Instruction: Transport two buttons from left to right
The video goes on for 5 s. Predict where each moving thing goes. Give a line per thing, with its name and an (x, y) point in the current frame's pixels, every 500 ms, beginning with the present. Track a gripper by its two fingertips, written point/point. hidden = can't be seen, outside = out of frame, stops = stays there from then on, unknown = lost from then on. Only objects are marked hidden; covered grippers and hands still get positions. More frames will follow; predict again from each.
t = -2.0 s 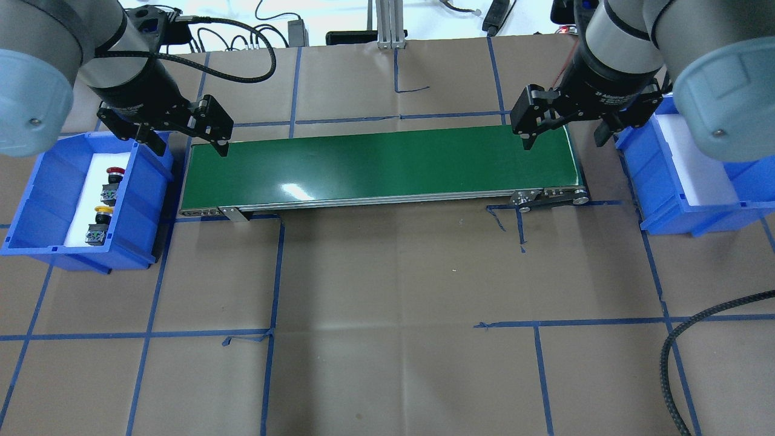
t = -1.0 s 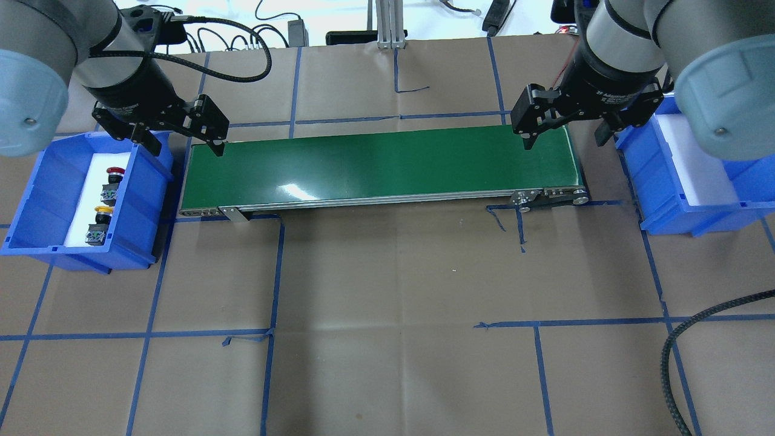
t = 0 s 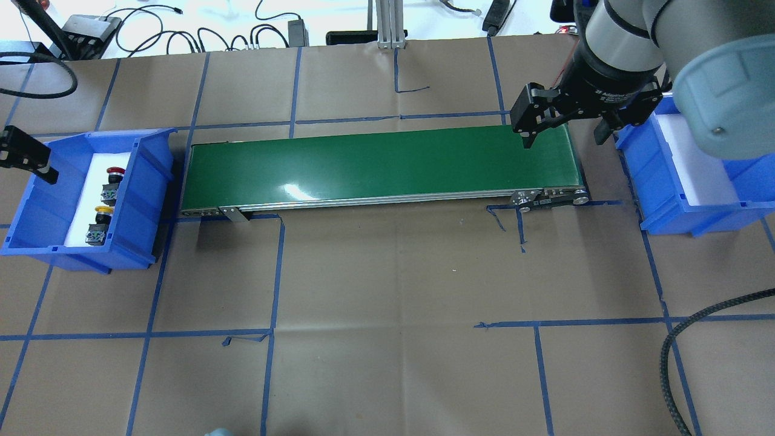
yellow-capped push button: (99, 225) (99, 225) (99, 225) (99, 225) (99, 225) (99, 225) (99, 225) (86, 218) (89, 198) (99, 173) (110, 149)
robot's left gripper: (7, 180)/(64, 173) outside/(39, 197) (25, 212)/(71, 207) (52, 211)/(95, 207) (67, 209)/(109, 207) (84, 222)/(124, 220) (87, 225)/(123, 224) (88, 221)/(106, 220) (50, 198)/(70, 197) (26, 164)/(47, 163) (93, 136)/(115, 136)

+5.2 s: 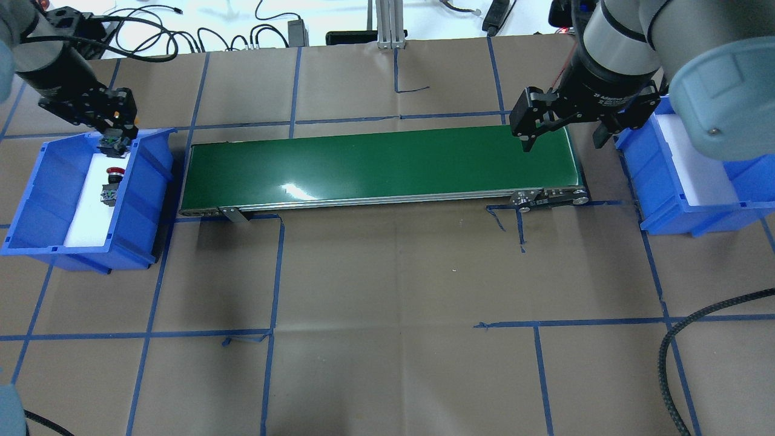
yellow-capped push button: (114, 139) (160, 149) (205, 159) (245, 166) (259, 163) (269, 163) (279, 163) (289, 162) (298, 162) (308, 161) (316, 161)
robot's left gripper: (127, 136)/(148, 135) (197, 150)/(216, 149) (230, 157)/(248, 157) (220, 166)/(256, 163) (200, 149)/(244, 144) (156, 123)/(205, 117) (111, 114)/(162, 110) (56, 125)/(103, 124) (37, 127)/(80, 127) (56, 141)/(97, 141) (78, 158)/(118, 159)

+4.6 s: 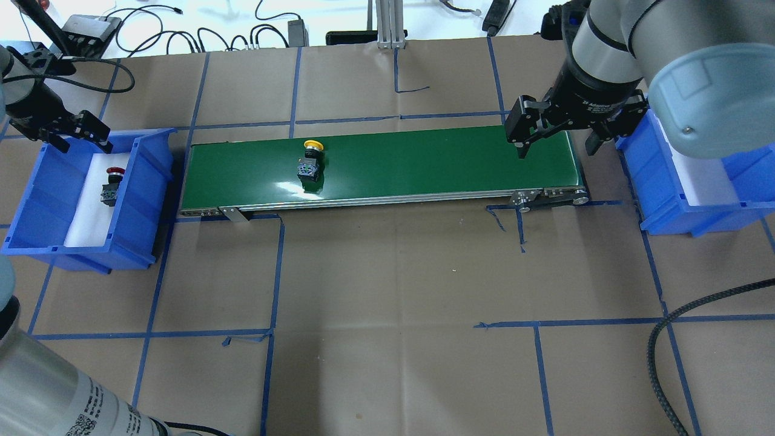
yellow-capped push button: (310, 161) (319, 160) (327, 159) (336, 159) (346, 158) (356, 157) (365, 157) (375, 156) (385, 156) (395, 155) (406, 154)
red-capped push button: (113, 185) (113, 185) (113, 185) (112, 185) (100, 176) (78, 154) (79, 141) (94, 133) (146, 141) (197, 149) (211, 166)
robot's left gripper: (62, 146)/(103, 146) (84, 163)/(123, 164) (95, 177)/(134, 177) (98, 180)/(130, 179) (104, 176)/(118, 176) (68, 150)/(83, 149) (36, 131)/(52, 130) (82, 122)/(98, 122) (158, 117)/(175, 117) (188, 139)/(204, 139) (204, 157)/(219, 156)
robot's right gripper: (523, 152)/(586, 150) (523, 152)/(586, 149) (523, 152)/(586, 149) (524, 151)/(586, 148) (524, 151)/(586, 148) (524, 150)/(586, 147) (523, 152)/(586, 149) (522, 156)/(585, 153) (518, 152)/(578, 150) (508, 136)/(564, 134) (500, 129)/(553, 127)

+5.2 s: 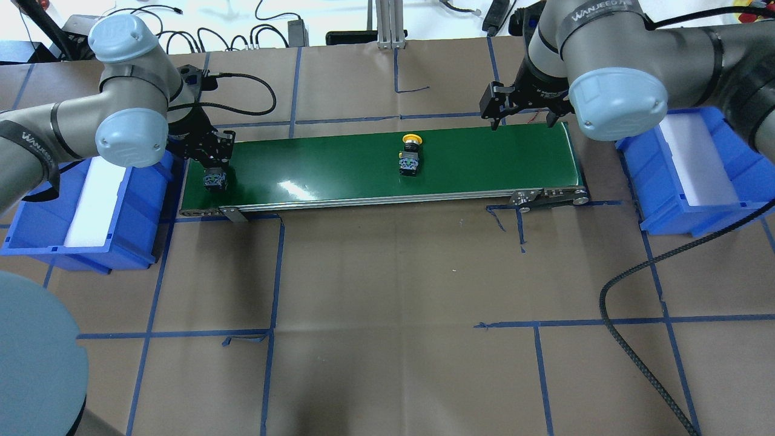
yellow-capped push button: (411, 154) (420, 153) (431, 152) (442, 151) (454, 150) (464, 150) (474, 149) (483, 148) (499, 145) (516, 141) (582, 115)
red-capped push button: (216, 172) (225, 173) (236, 172) (247, 171) (259, 171) (269, 170) (279, 169) (287, 168) (300, 168) (314, 167) (322, 167)
robot's left gripper: (208, 163)/(223, 163) (200, 167)/(233, 166) (184, 156)/(229, 155) (177, 141)/(226, 140) (168, 141)/(223, 140) (163, 147)/(220, 146) (161, 155)/(218, 154) stops
robot's right gripper: (497, 125)/(548, 122) (494, 107)/(543, 106) (499, 104)/(546, 103) (507, 105)/(555, 104) (507, 106)/(555, 106) (504, 113)/(552, 115) (482, 121)/(529, 126) (473, 136)/(518, 142) (478, 148)/(516, 152) (506, 141)/(526, 142) (597, 100)/(620, 99)

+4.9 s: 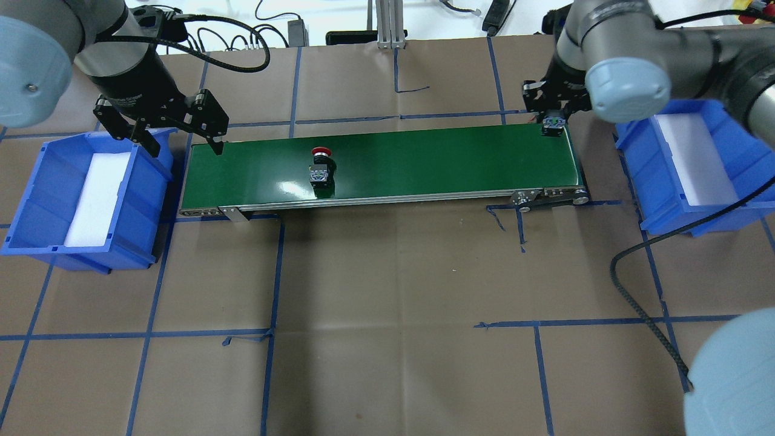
yellow-capped push button: (552, 117) (712, 102) (724, 133) (715, 170) (705, 185) (699, 186) stops
red-capped push button: (320, 167) (334, 166) (346, 165) (357, 165) (368, 163) (376, 163) (390, 163) (404, 162) (414, 161) (423, 161) (435, 160)
robot's right gripper: (570, 107)/(593, 107) (704, 96)/(728, 91) (720, 137)/(743, 131) (706, 174)/(727, 169) (694, 191)/(713, 187) (682, 189)/(708, 183) (686, 170)/(729, 160) (721, 134)/(774, 124) (676, 115)/(737, 112) (612, 128)/(673, 133) (581, 132)/(641, 138)

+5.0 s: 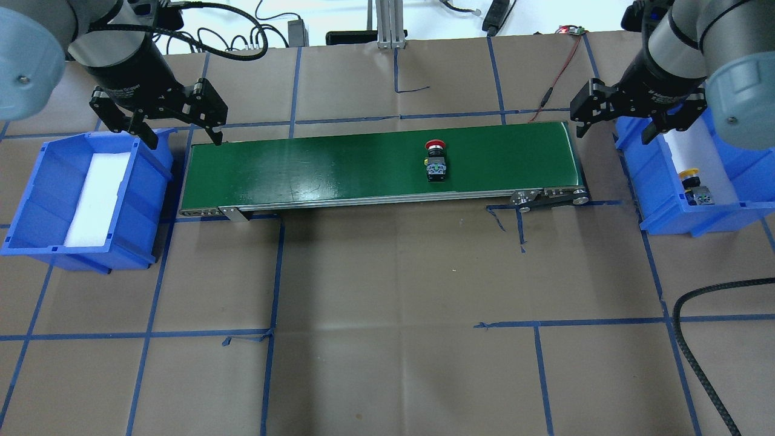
red-capped push button: (436, 160) (448, 158) (459, 157) (471, 157) (481, 156) (491, 156) (503, 156) (521, 155) (549, 140) (590, 128) (636, 123)
robot's right gripper: (580, 132)/(640, 138) (576, 136)/(635, 142) (571, 148)/(628, 154) (547, 139)/(601, 142) (500, 134)/(549, 133) (480, 138)/(526, 137) (481, 154)/(525, 153) (505, 159)/(536, 159) (539, 145)/(559, 144) (623, 95)/(646, 93) (698, 92)/(719, 87)

